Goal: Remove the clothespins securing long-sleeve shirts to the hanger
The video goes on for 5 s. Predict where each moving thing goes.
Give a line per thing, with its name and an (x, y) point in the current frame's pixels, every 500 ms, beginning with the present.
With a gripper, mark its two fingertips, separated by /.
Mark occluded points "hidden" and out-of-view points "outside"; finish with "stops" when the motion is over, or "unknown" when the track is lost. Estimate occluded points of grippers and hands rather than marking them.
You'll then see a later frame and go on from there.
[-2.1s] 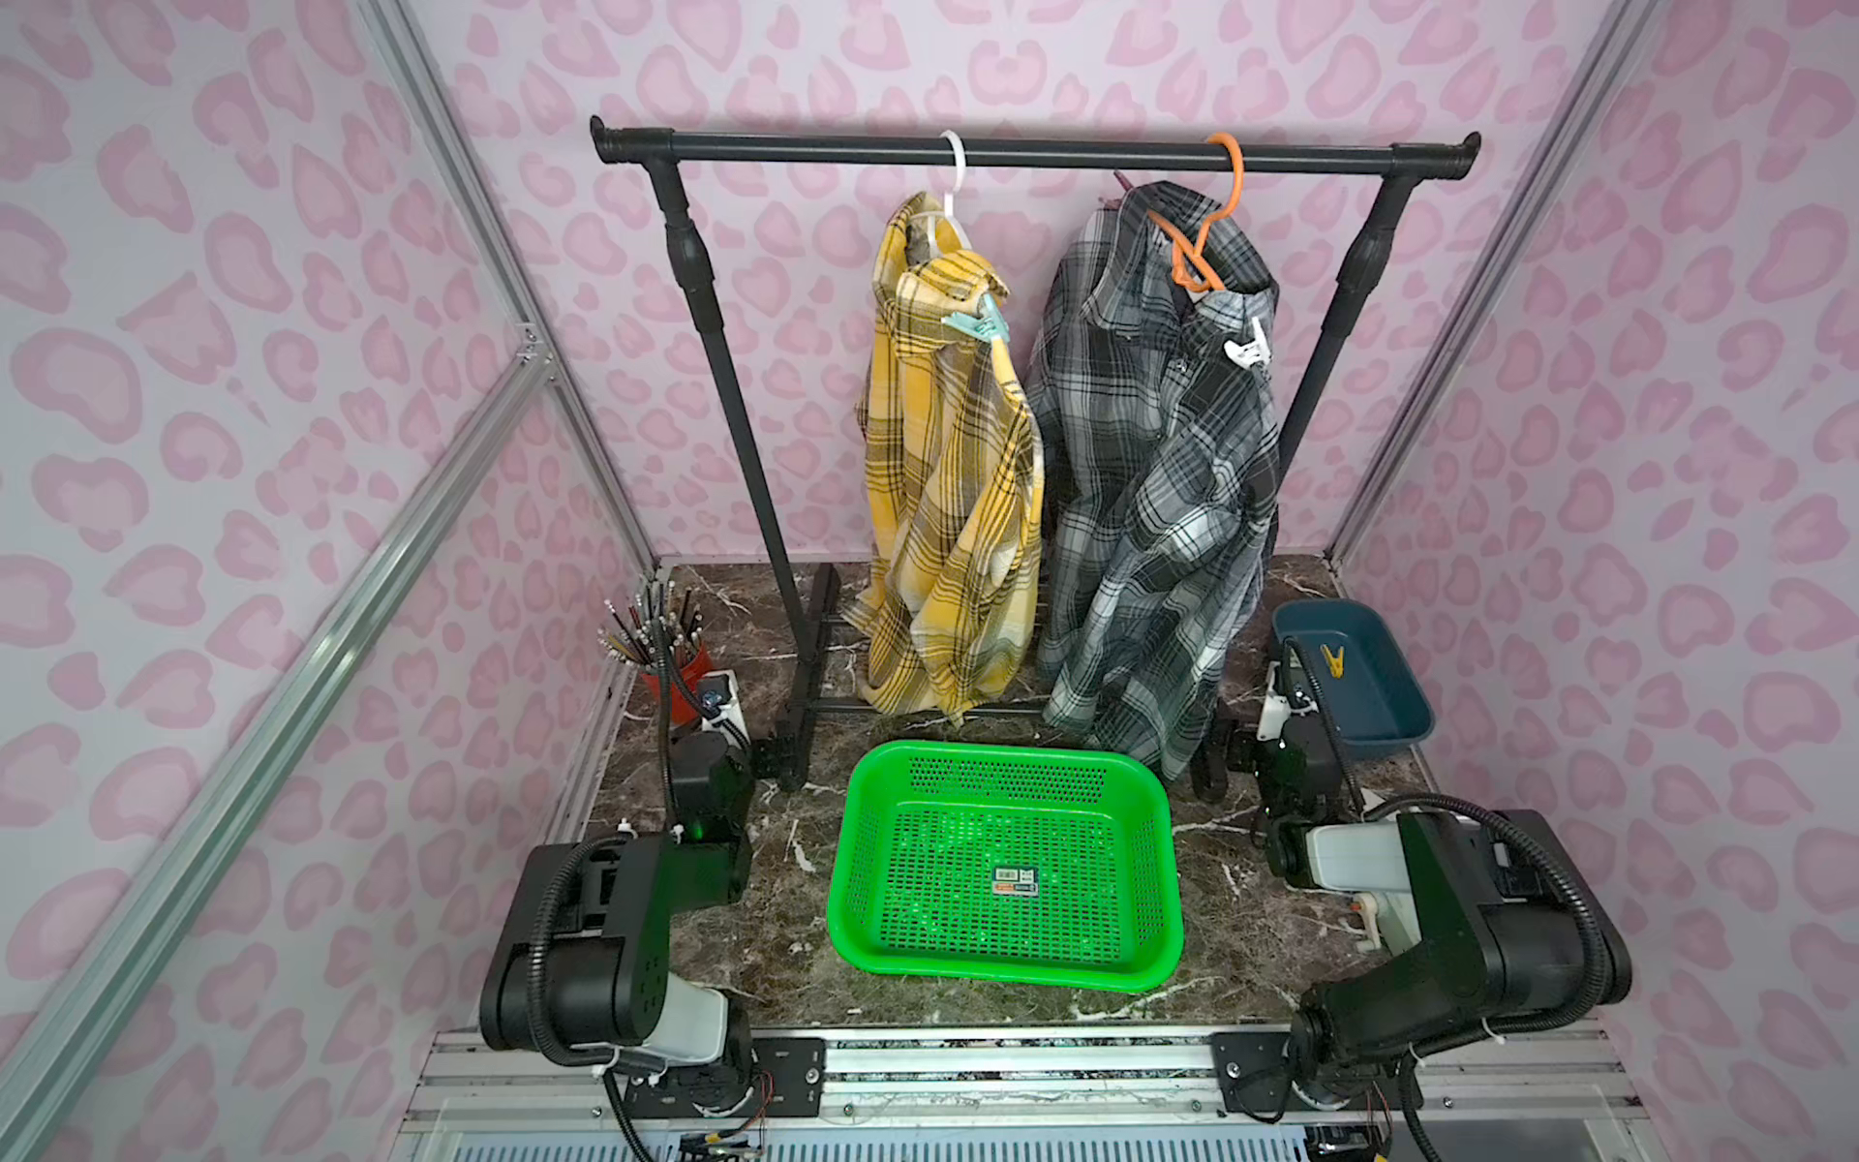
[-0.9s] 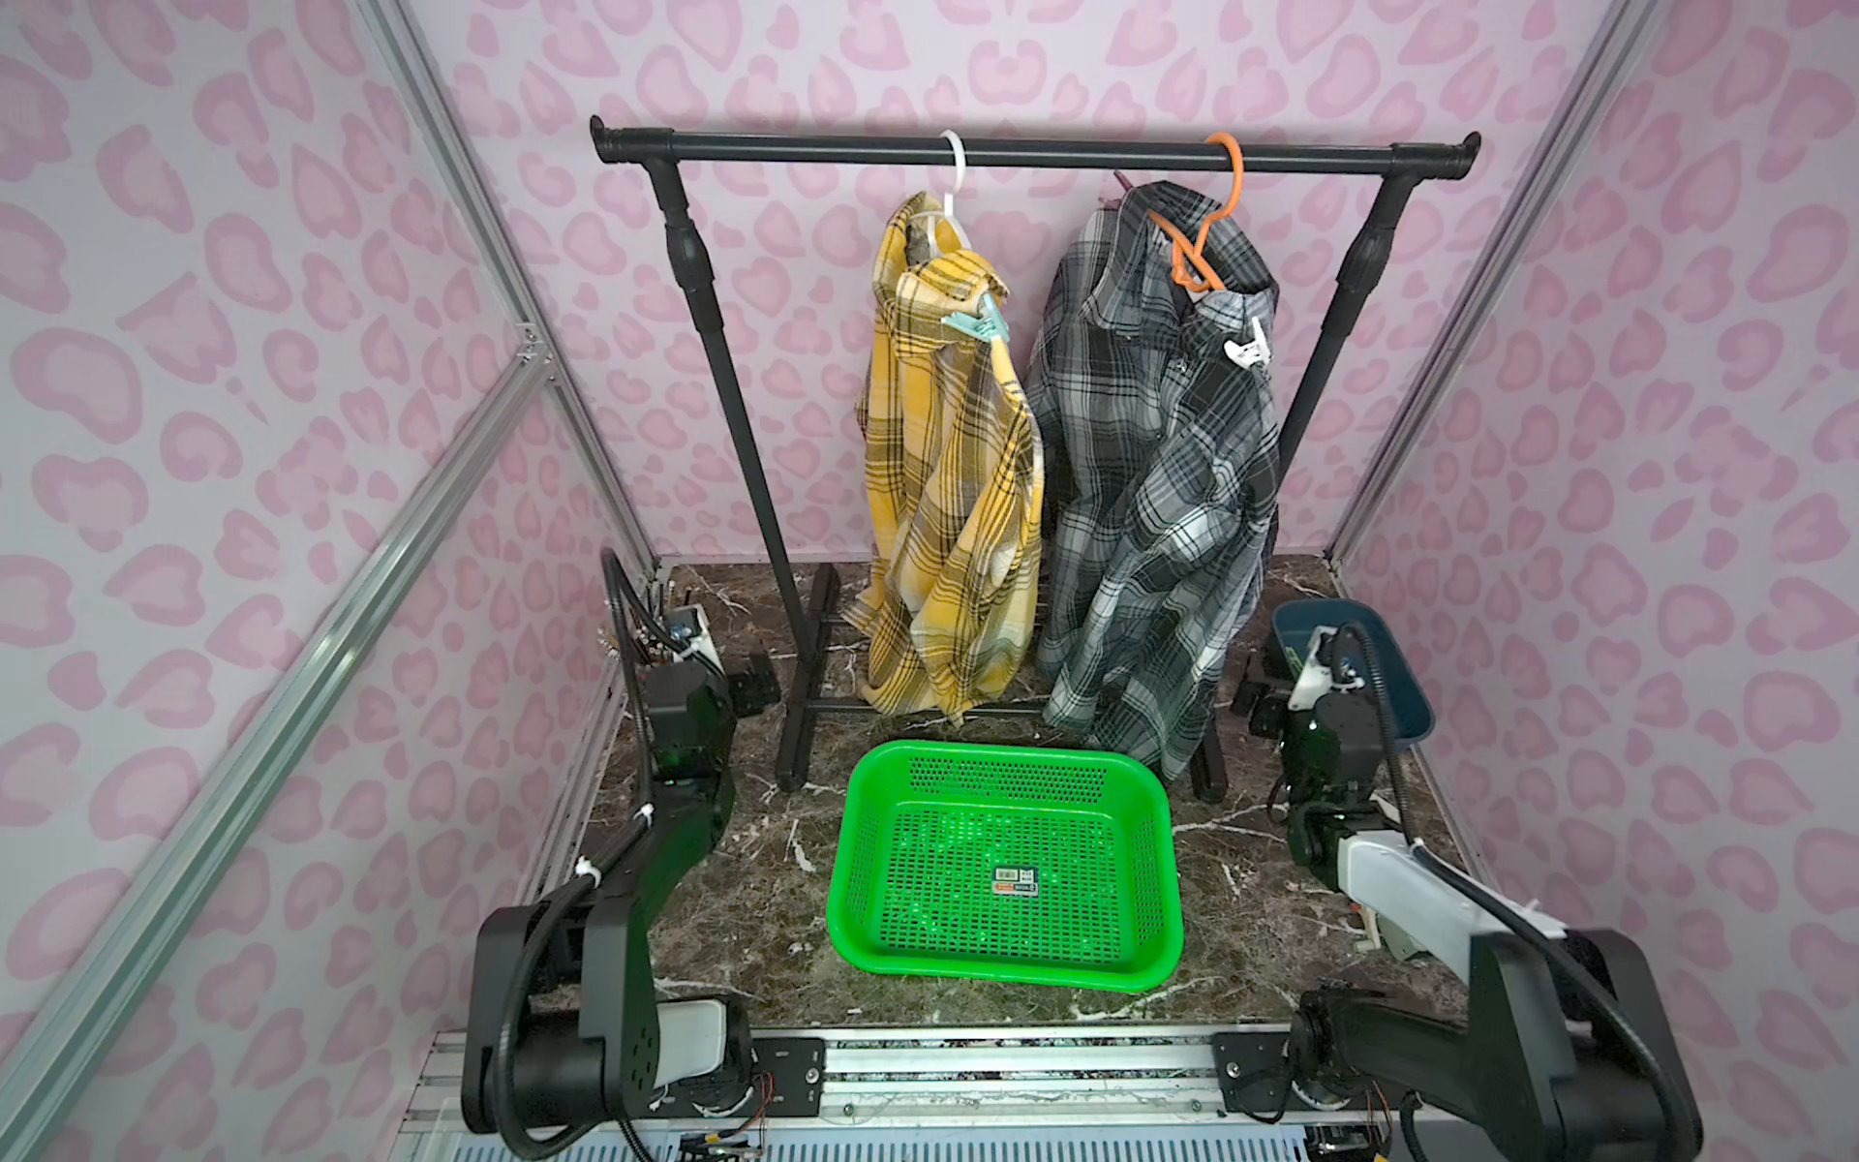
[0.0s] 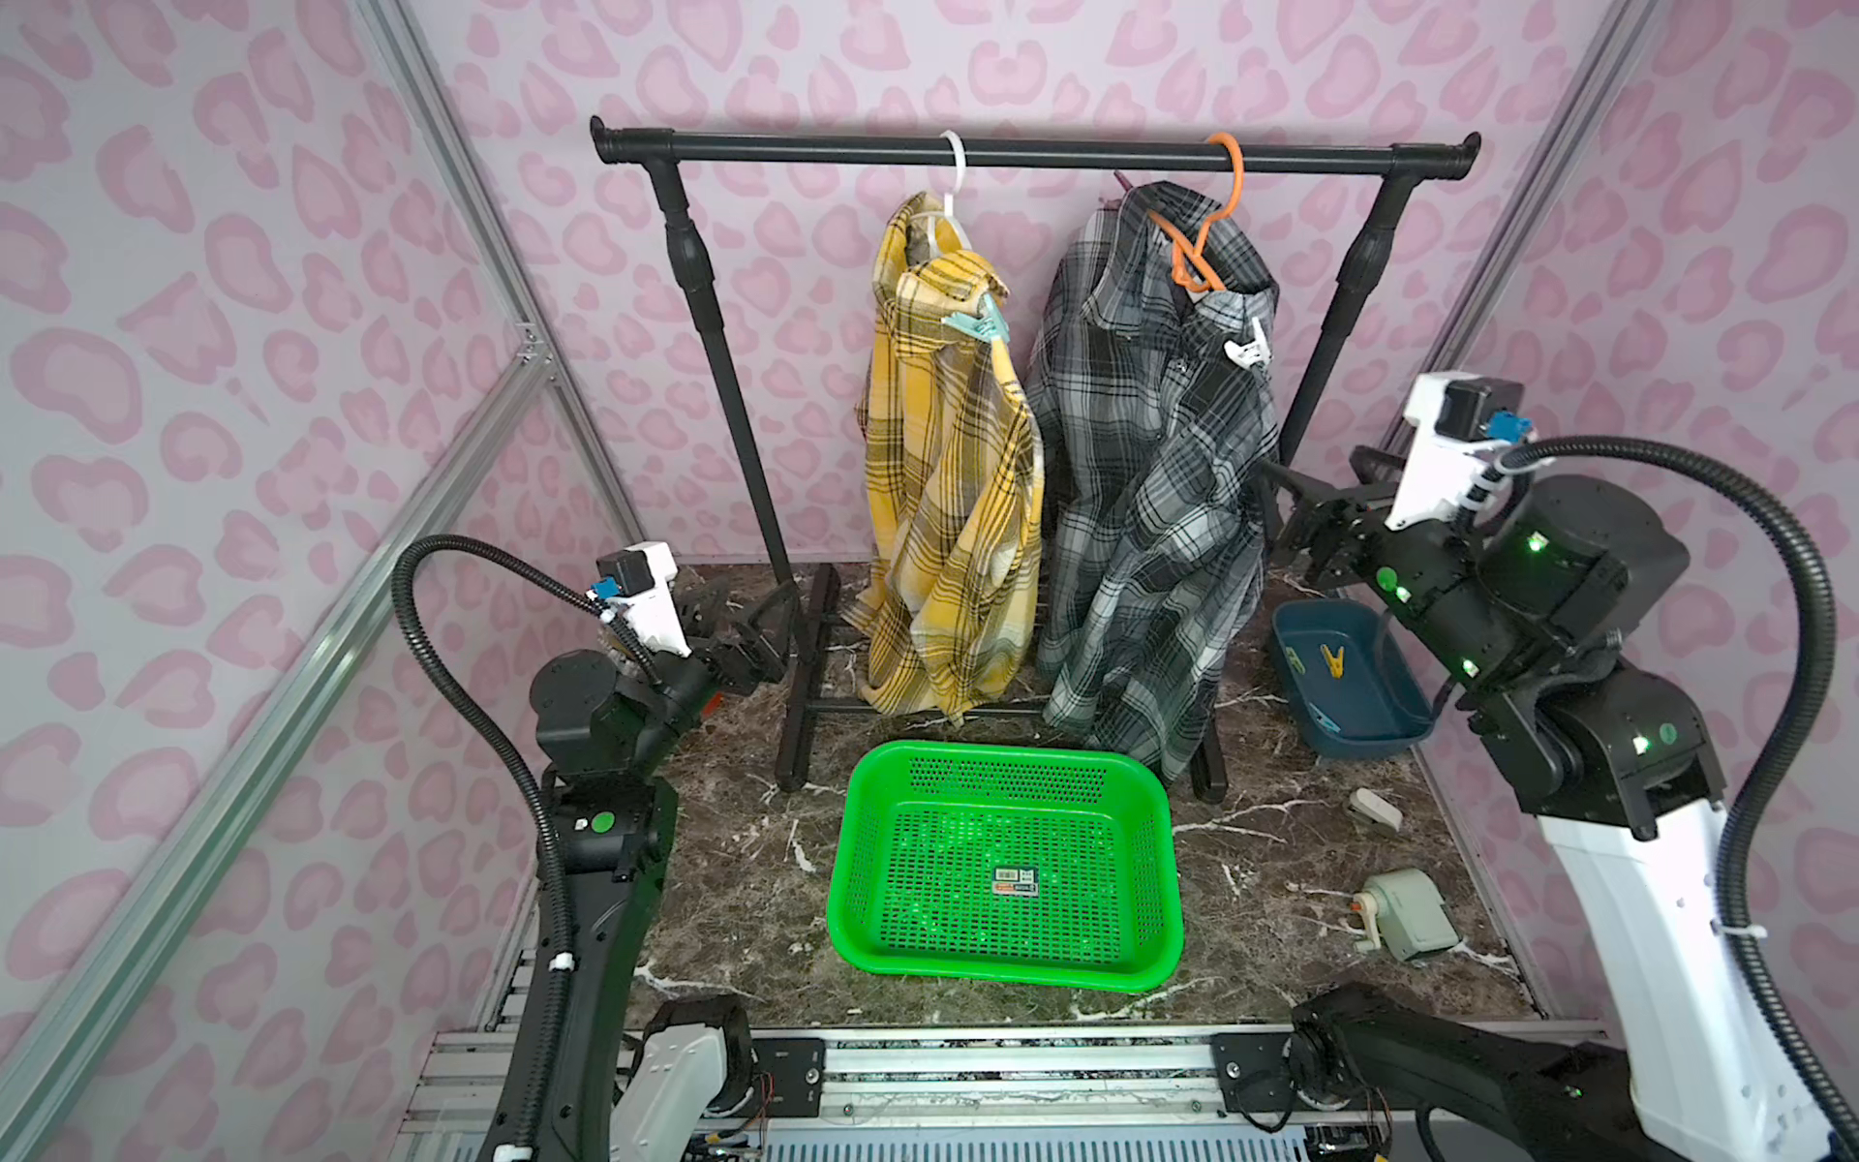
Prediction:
gray plaid shirt: (1153, 479) (1153, 479) (1165, 479) (1173, 466) (1156, 500) (1154, 502) (1147, 519) (1176, 540) (1217, 553) (1228, 580) (1213, 566)
orange plastic hanger: (1191, 241) (1191, 241) (1210, 236) (1230, 184) (1190, 225) (1180, 225) (1162, 253) (1213, 286) (1290, 309) (1291, 345) (1268, 322)
white clothespin: (1246, 346) (1246, 346) (1256, 341) (1274, 305) (1244, 339) (1243, 342) (1230, 371) (1287, 422) (1377, 469) (1405, 514) (1390, 501)
dark pink clothespin: (1127, 189) (1127, 189) (1146, 186) (1150, 124) (1118, 182) (1101, 183) (1077, 203) (1119, 223) (1176, 229) (1151, 266) (1117, 237)
robot's left gripper: (727, 580)/(793, 586) (745, 579)/(807, 593) (762, 589)/(821, 604) (784, 590)/(838, 608) (797, 588)/(849, 612) (830, 595)/(881, 624) (883, 605)/(932, 648) (989, 642)/(1030, 691) (1083, 652)/(1136, 691) (1048, 577)/(1116, 599) (1121, 562)/(1124, 564)
robot's right gripper: (1253, 464)/(1342, 452) (1211, 428)/(1295, 414) (1247, 394)/(1253, 393) (1259, 358)/(1270, 356) (1230, 396)/(1239, 394) (1234, 385)/(1244, 383) (1218, 415)/(1228, 412) (1252, 466)/(1262, 463) (1371, 500)/(1382, 497) (1348, 549)/(1358, 545) (1324, 532)/(1333, 526)

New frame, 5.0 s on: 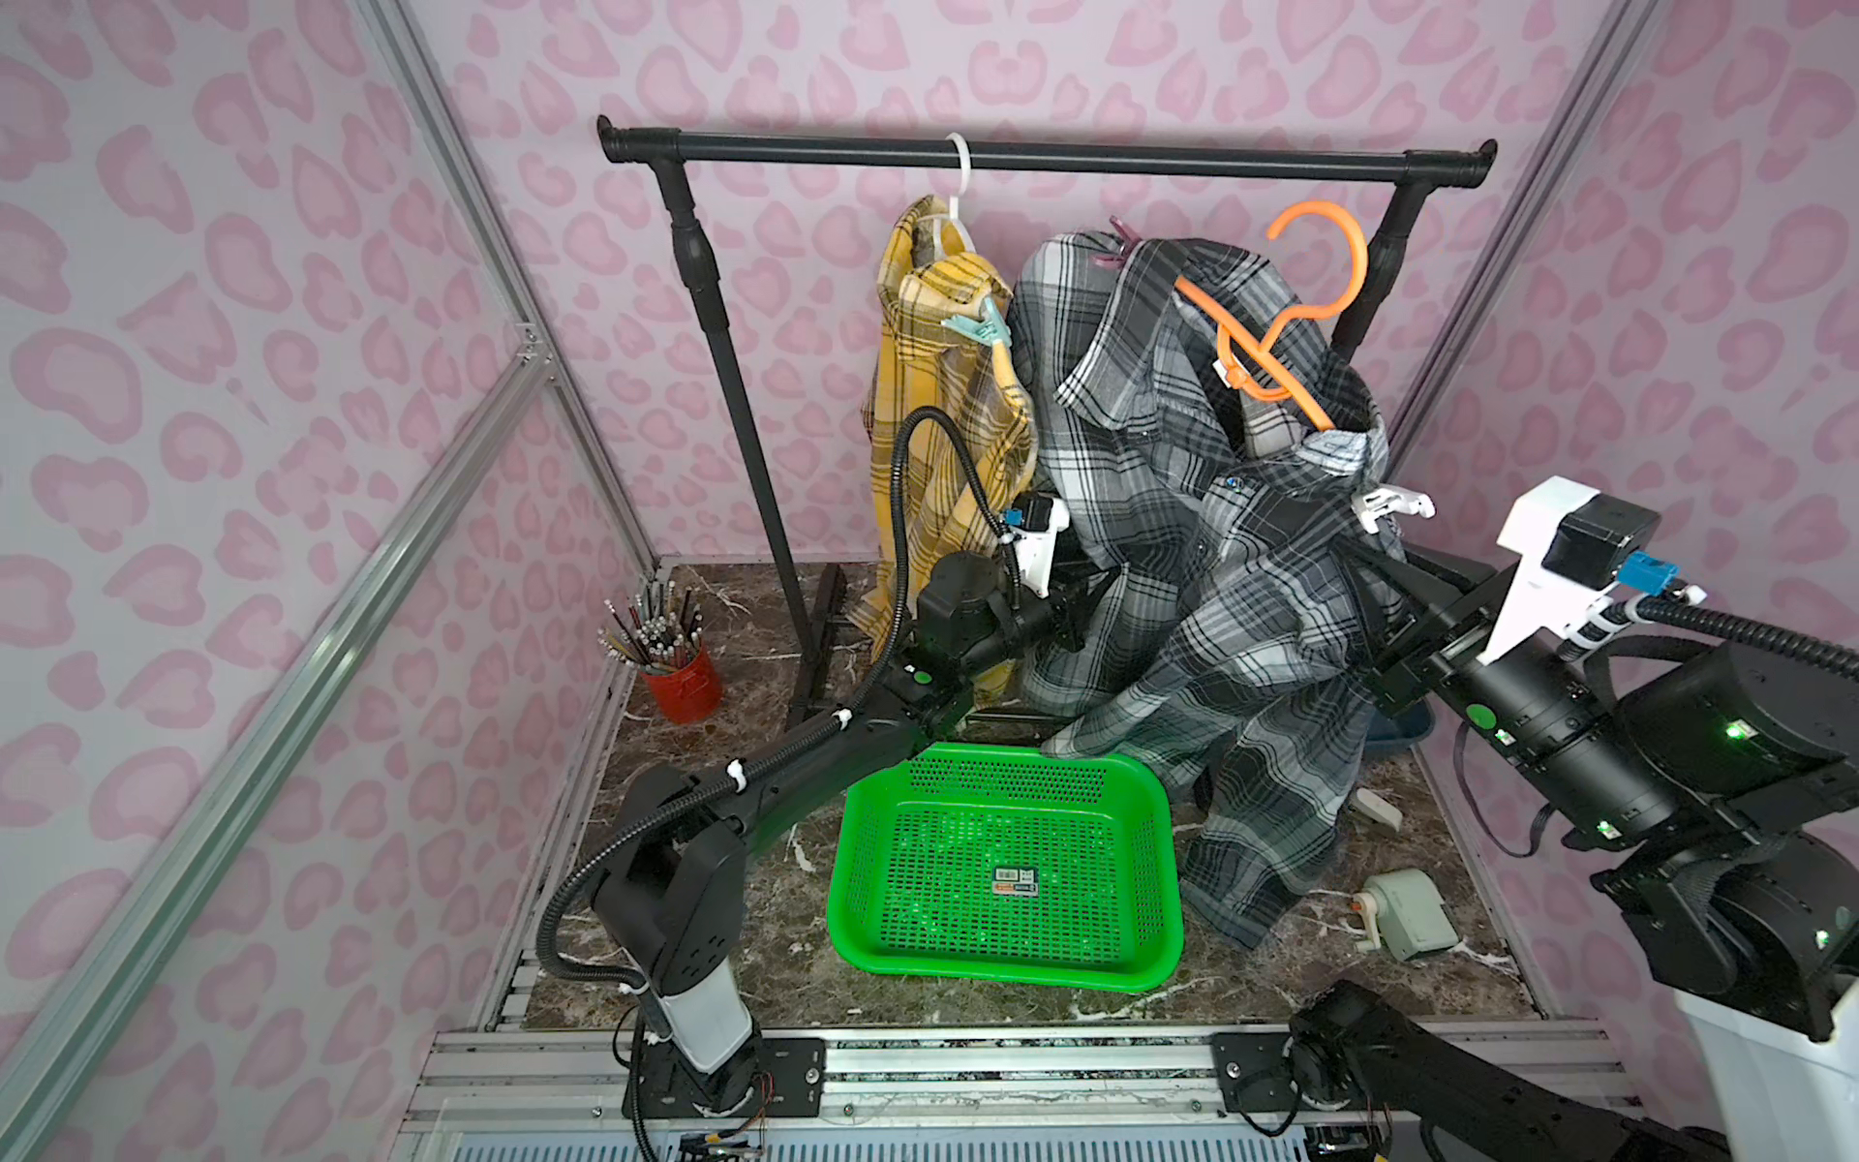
gray plaid shirt: (1214, 572) (1194, 485) (1178, 430) (1123, 418) (1051, 505) (972, 610) (920, 681) (959, 754) (984, 801) (993, 822) (992, 823)
orange plastic hanger: (1269, 328) (1255, 238) (1257, 169) (1200, 169) (1104, 285) (928, 426) (846, 522) (923, 591) (936, 651) (917, 691) (914, 700)
white clothespin: (1391, 505) (1368, 433) (1389, 392) (1349, 391) (1264, 468) (1097, 565) (1000, 630) (1041, 691) (1054, 718) (1042, 744) (1039, 744)
dark pink clothespin: (1118, 244) (1104, 145) (1072, 47) (981, 45) (883, 171) (733, 371) (684, 486) (792, 555) (822, 625) hidden hidden
robot's left gripper: (1118, 564)/(1121, 566) (1171, 564)/(1173, 565) (1184, 542)/(1185, 544) (1192, 542)/(1193, 545) (1129, 619)/(1131, 622) (1035, 695)/(1037, 698) (973, 749)/(976, 750) (934, 787)/(970, 801) (825, 728)/(898, 754) (869, 642)/(927, 661) (921, 648)/(967, 672)
robot's right gripper: (1326, 537)/(1335, 531) (1312, 462)/(1322, 456) (1312, 423)/(1321, 416) (1279, 397)/(1286, 388) (1186, 501)/(1190, 493) (1039, 612)/(1041, 603) (967, 673)/(970, 665) (1023, 723)/(1027, 717) (1046, 758)/(1049, 752) (1037, 773)/(1039, 767) (1035, 773)/(1037, 767)

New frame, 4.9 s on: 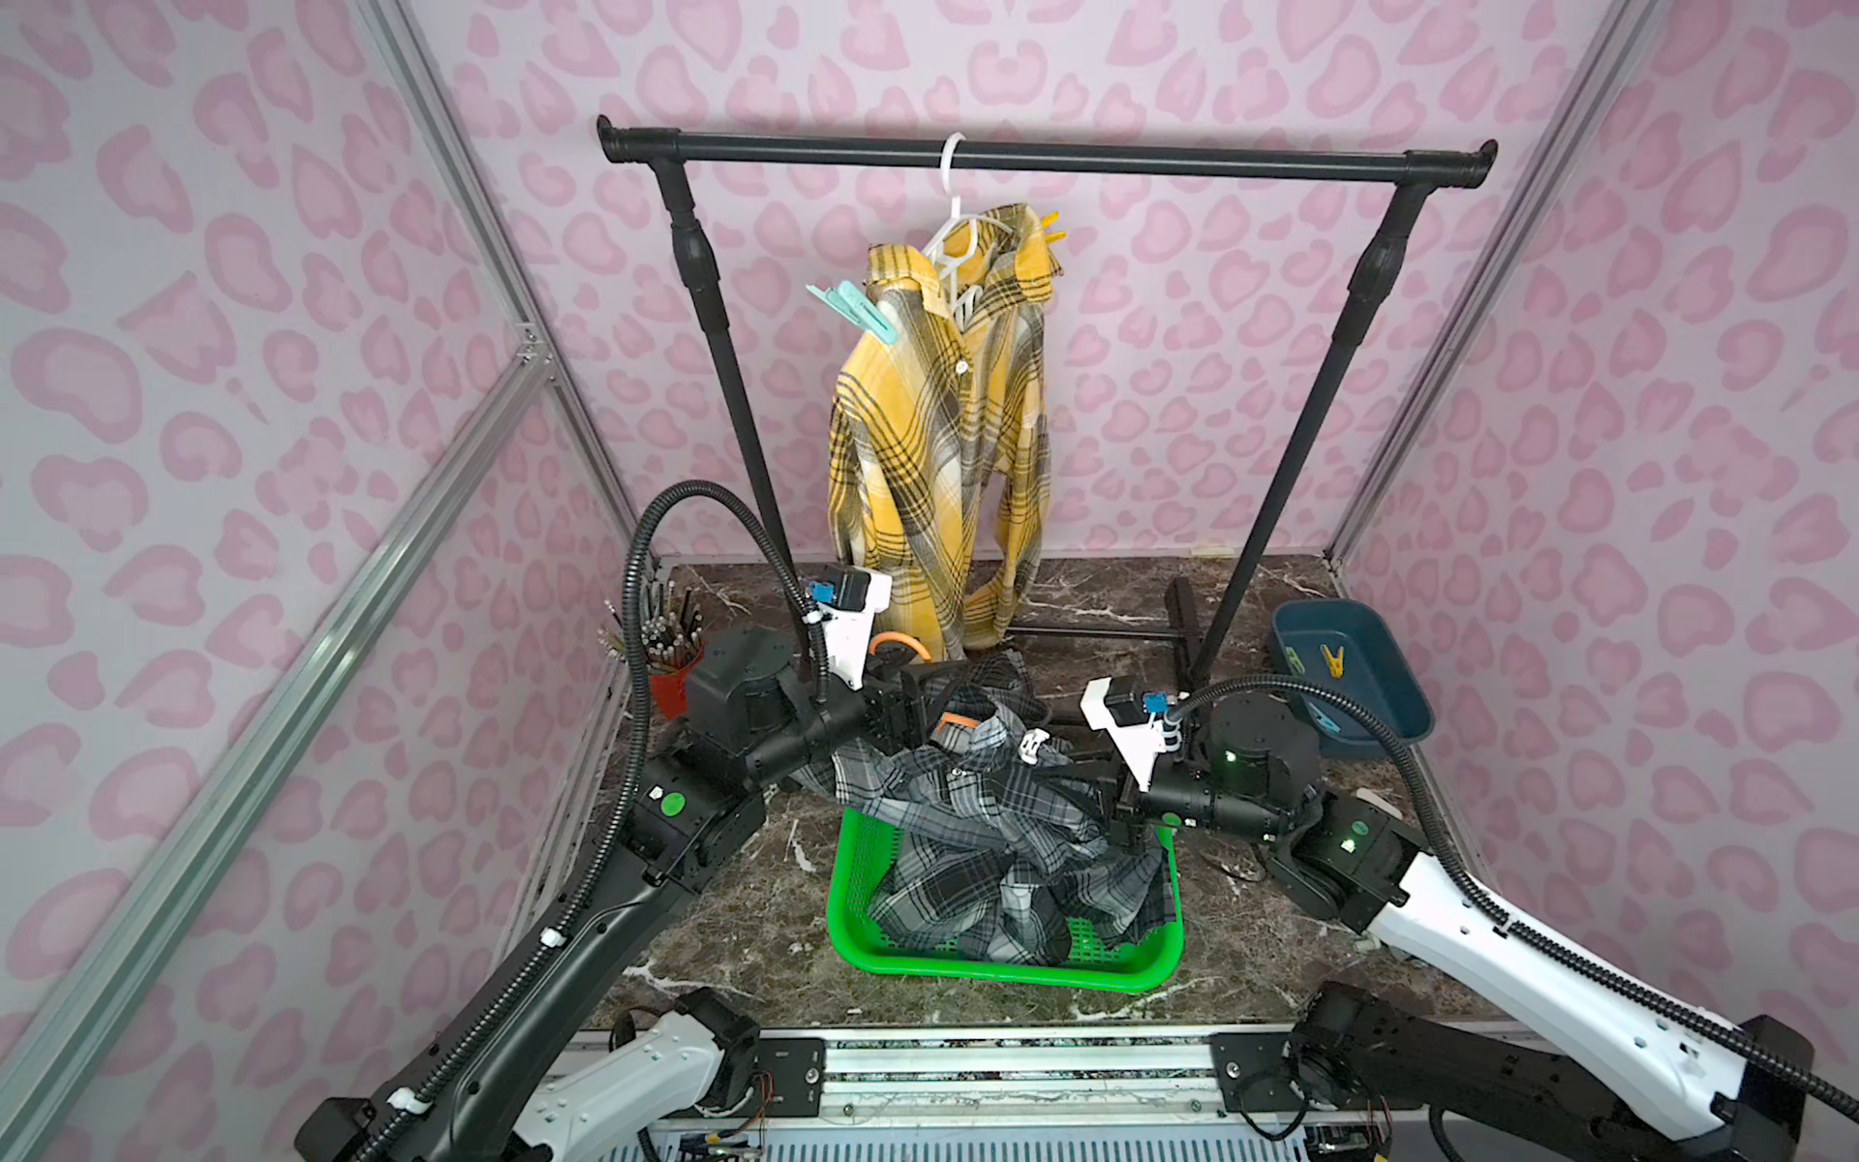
white clothespin: (1040, 747) (1037, 736) (1015, 684) (1038, 704) (1058, 719) (1064, 731) (1075, 721) (1085, 711) hidden hidden hidden
robot's left gripper: (919, 643)/(967, 667) (936, 656)/(941, 658) (935, 673)/(941, 678) (955, 683)/(959, 689) (968, 683)/(971, 689) (975, 692)/(978, 698) (977, 695)/(979, 700) (976, 695)/(978, 701) (974, 692)/(976, 698) stops
robot's right gripper: (1035, 773)/(1037, 766) (1029, 771)/(1031, 765) (1040, 784)/(1074, 716) (1077, 759)/(1105, 694) (1063, 765)/(1084, 693) (1047, 761)/(1058, 708) (1047, 751)/(1054, 720) (1054, 734)/(1056, 724) (1153, 639)/(1160, 632) (1366, 642)/(1376, 646) (1374, 667)/(1383, 672)

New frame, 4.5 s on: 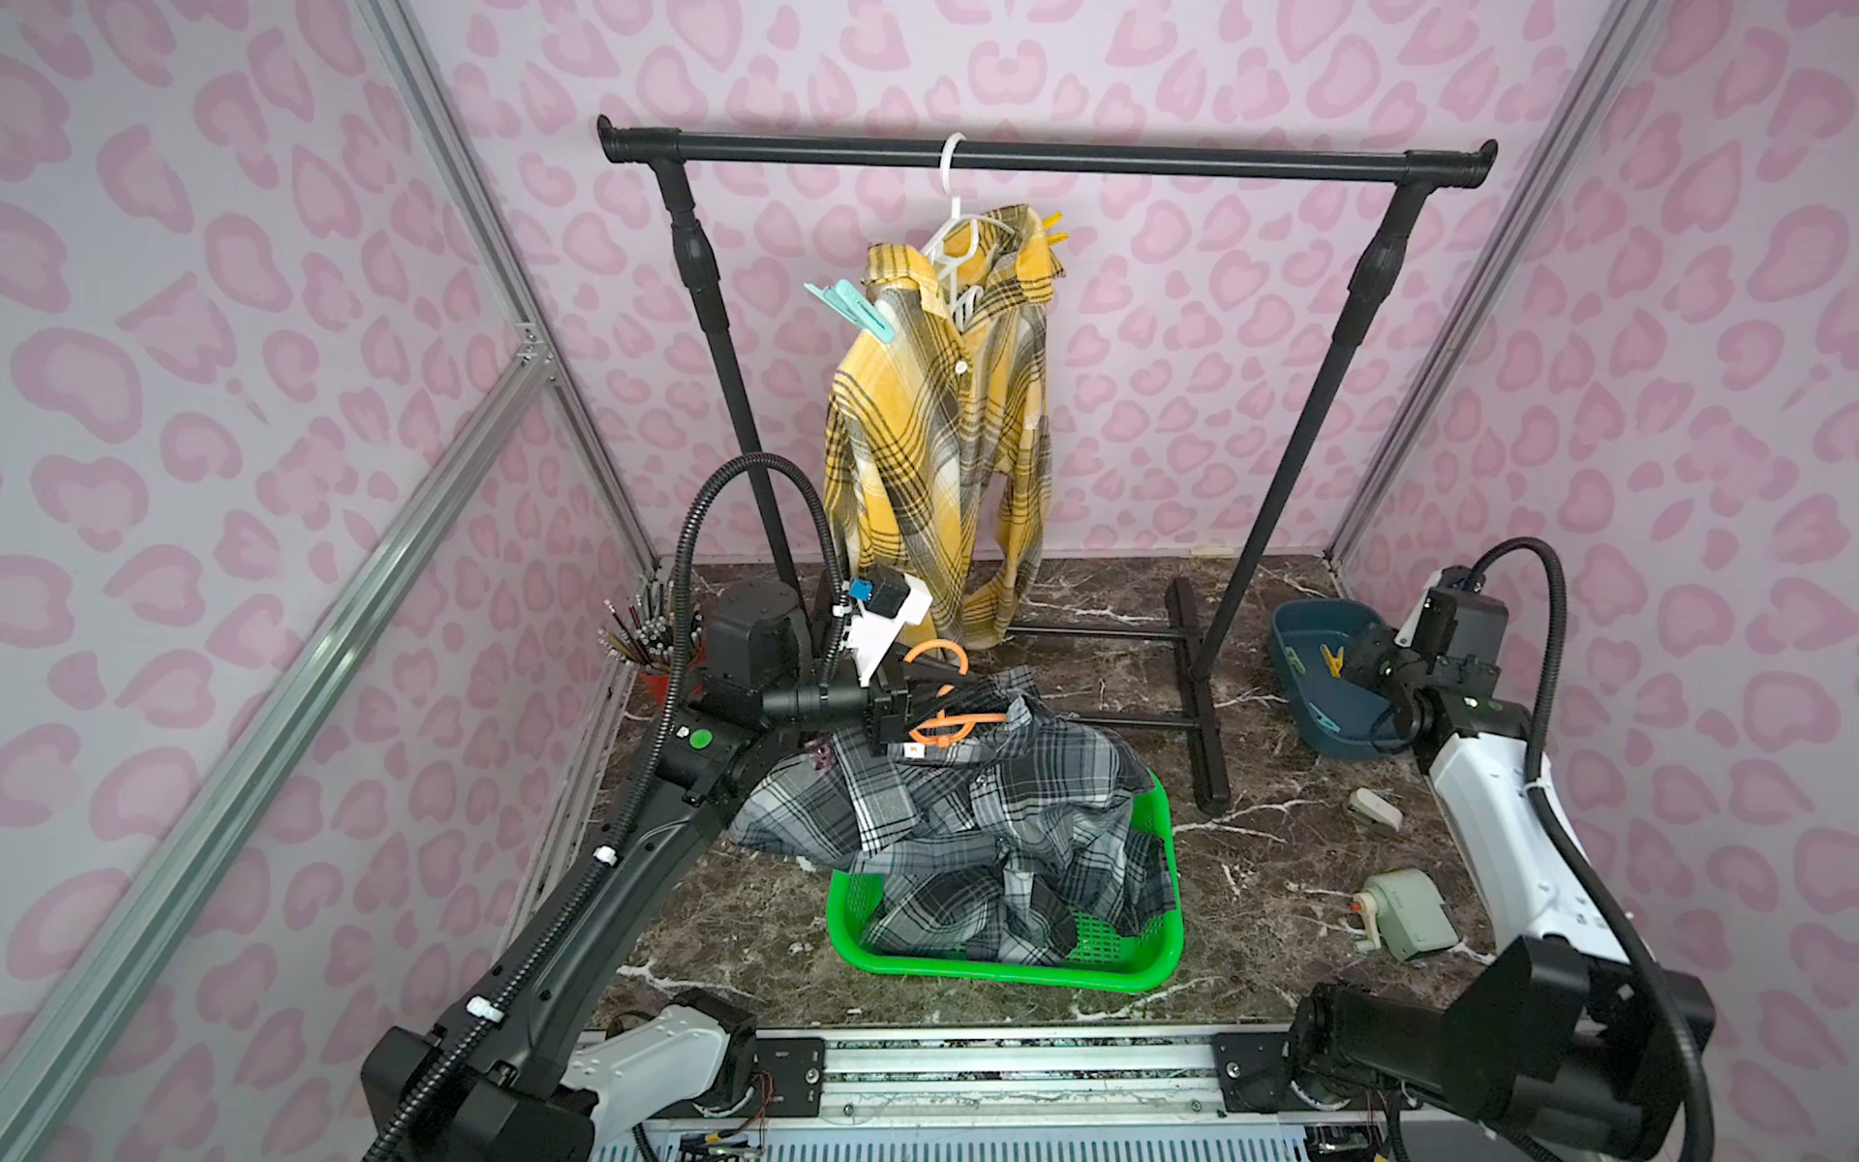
gray plaid shirt: (967, 828) (967, 828) (967, 828) (967, 828) (967, 828) (967, 828) (977, 825) (1018, 808) stops
orange plastic hanger: (938, 706) (939, 706) (940, 706) (941, 706) (944, 706) (944, 706) (967, 693) (1034, 655) (1049, 661) stops
robot's left gripper: (972, 679)/(975, 685) (971, 678)/(974, 683) (975, 678)/(977, 683) (974, 679)/(977, 685) (979, 683)/(981, 689) (981, 682)/(982, 688) (961, 650)/(980, 705) (917, 620)/(949, 714) (903, 627)/(937, 712) (917, 632)/(940, 709) (923, 640)/(941, 706)
robot's right gripper: (1371, 642)/(1380, 646) (1370, 666)/(1383, 673) (1361, 605)/(1422, 634) (1179, 633)/(1233, 609) (1035, 730)/(1049, 663) (998, 754)/(1004, 727) (1014, 749)/(1015, 743) (1076, 720)/(1078, 716) (1095, 724)/(1096, 719) (1089, 731)/(1090, 726) (1081, 737)/(1082, 732)

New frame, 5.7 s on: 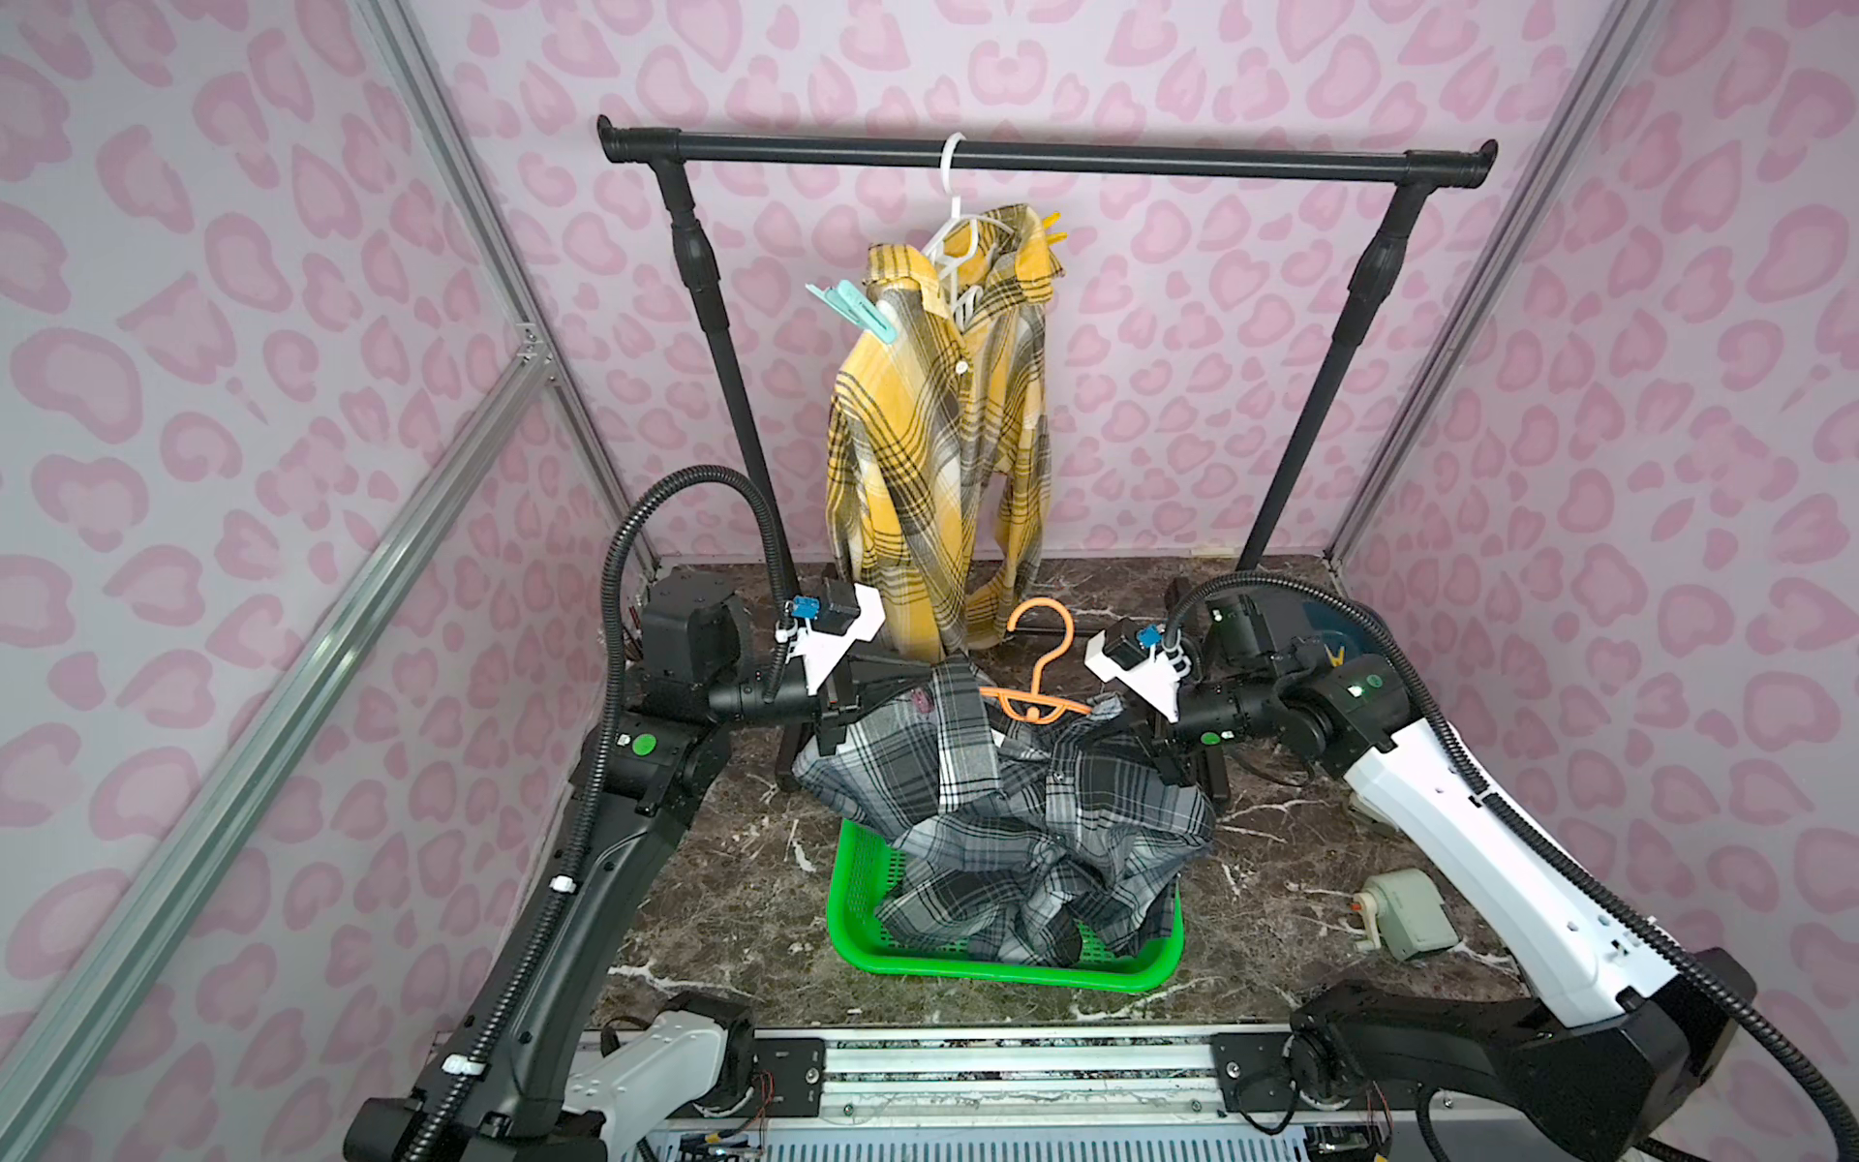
gray plaid shirt: (1014, 816) (1009, 823) (996, 844) stops
orange plastic hanger: (1031, 680) (1020, 688) (996, 765) (988, 809) stops
dark pink clothespin: (918, 700) (916, 697) (926, 700) (939, 683) (950, 651) (950, 651) hidden hidden hidden (956, 657) hidden
robot's left gripper: (929, 671)/(930, 674) (925, 665)/(927, 672) (926, 665)/(928, 673) (938, 647)/(941, 654) (933, 609)/(938, 612) (932, 610)/(936, 613) (933, 613)/(937, 616) (933, 615)/(937, 618) (908, 600)/(943, 623) (849, 584)/(919, 622) (828, 600)/(902, 636)
robot's right gripper: (1079, 741)/(1079, 737) (1071, 744)/(1072, 740) (1048, 829)/(1049, 825) (1065, 784)/(1106, 722) (971, 727)/(1026, 667) (927, 660)/(972, 616) (907, 655)/(933, 626) (913, 645)/(917, 641) (915, 652)/(920, 647) (1078, 606)/(1084, 603) (1327, 637)/(1332, 639)

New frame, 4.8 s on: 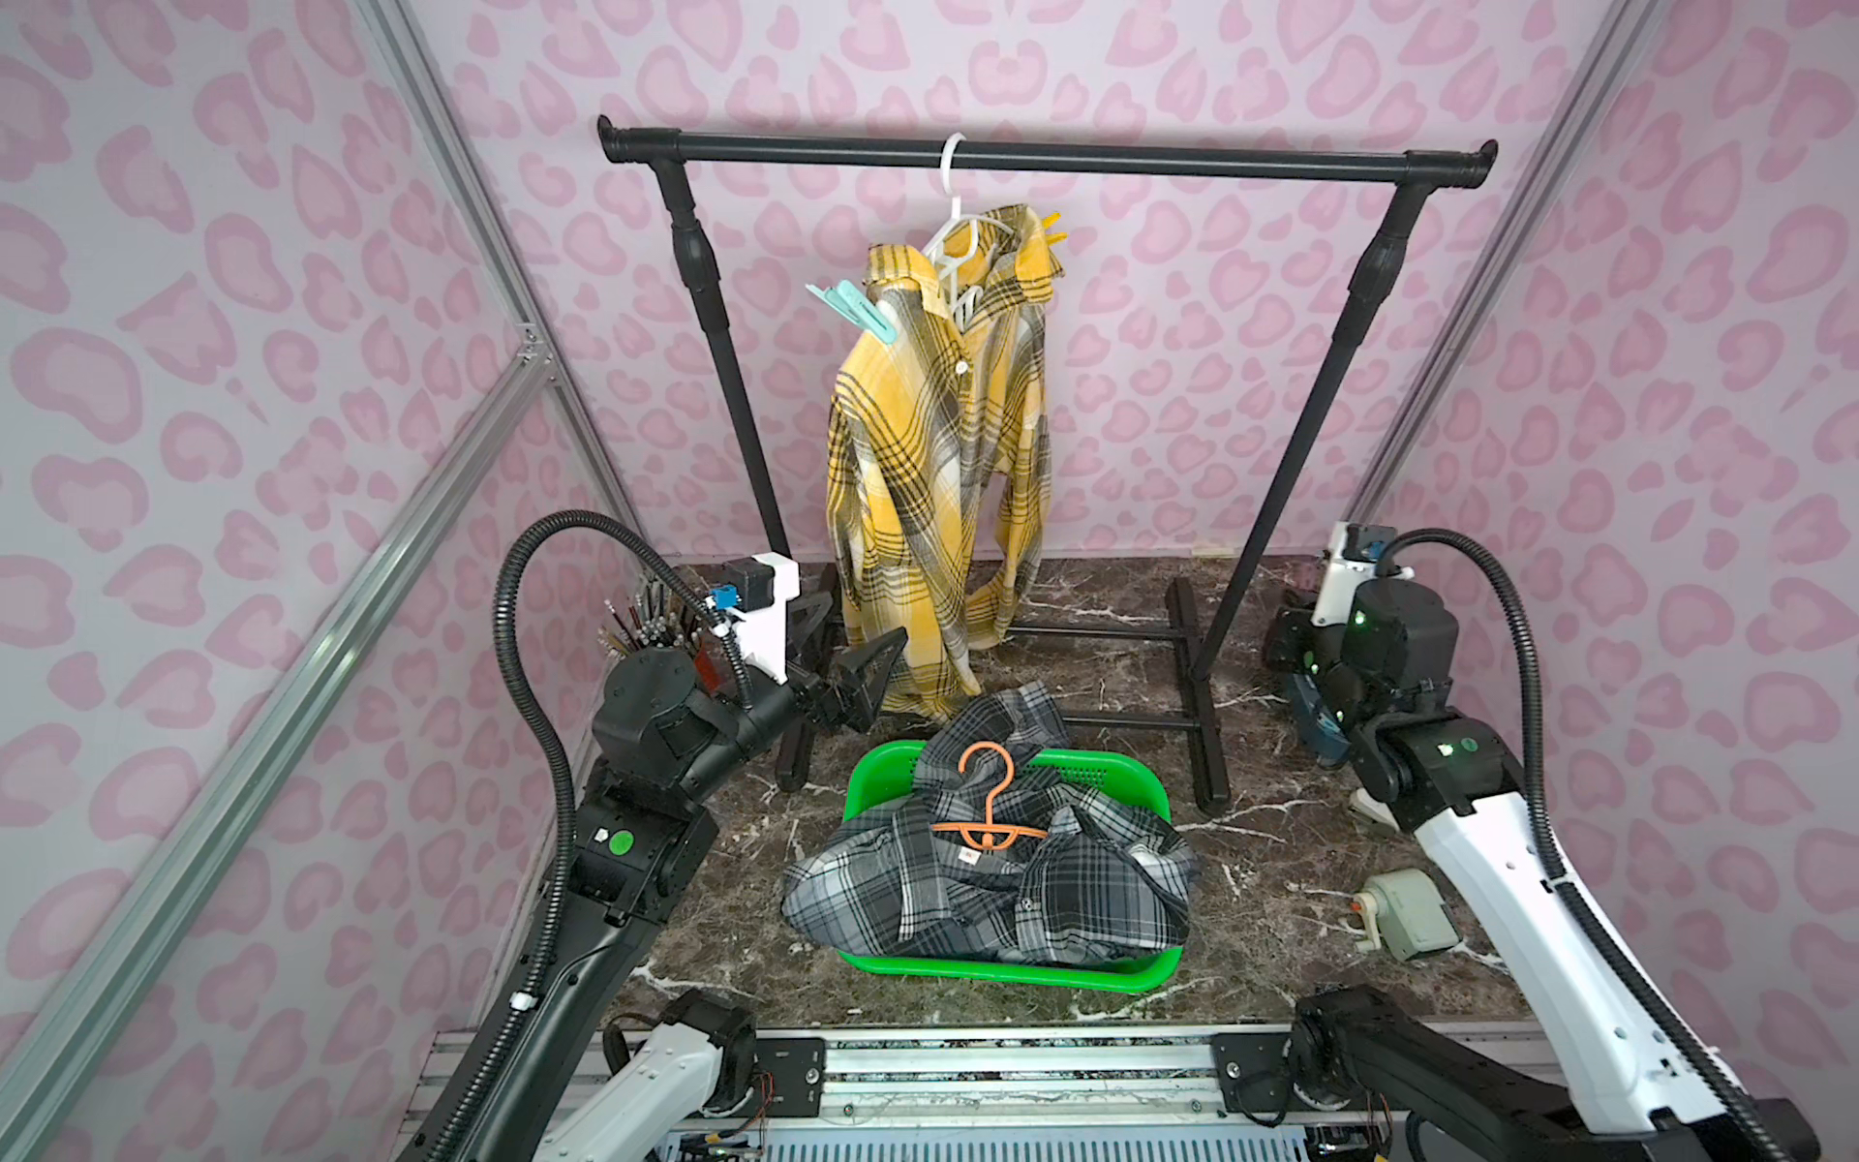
gray plaid shirt: (990, 854) (990, 854) (990, 854) (990, 854) (990, 854) (990, 859) (1013, 848) (1040, 834) (1049, 832) stops
orange plastic hanger: (988, 810) (988, 810) (988, 810) (988, 810) (988, 810) (985, 815) (1016, 780) (1055, 735) (1068, 733) (1075, 740) (1078, 747)
robot's left gripper: (832, 597)/(904, 633) (823, 601)/(898, 636) (823, 607)/(897, 643) (819, 610)/(893, 642) (819, 615)/(892, 644) (817, 616)/(890, 645) (823, 612)/(894, 642) (904, 660)/(966, 696) (919, 693)/(991, 732) (961, 714)/(1038, 760) (988, 720)/(1018, 737)
robot's right gripper: (1287, 590)/(1293, 591) (1360, 649)/(1364, 652) (1351, 646)/(1389, 671) (1174, 631)/(1223, 641) (1001, 769)/(1031, 759) (961, 769)/(975, 764) (988, 721)/(989, 720) (1056, 687)/(1058, 685) (1062, 688)/(1064, 686) (1067, 696)/(1068, 694) (1070, 707)/(1072, 705)

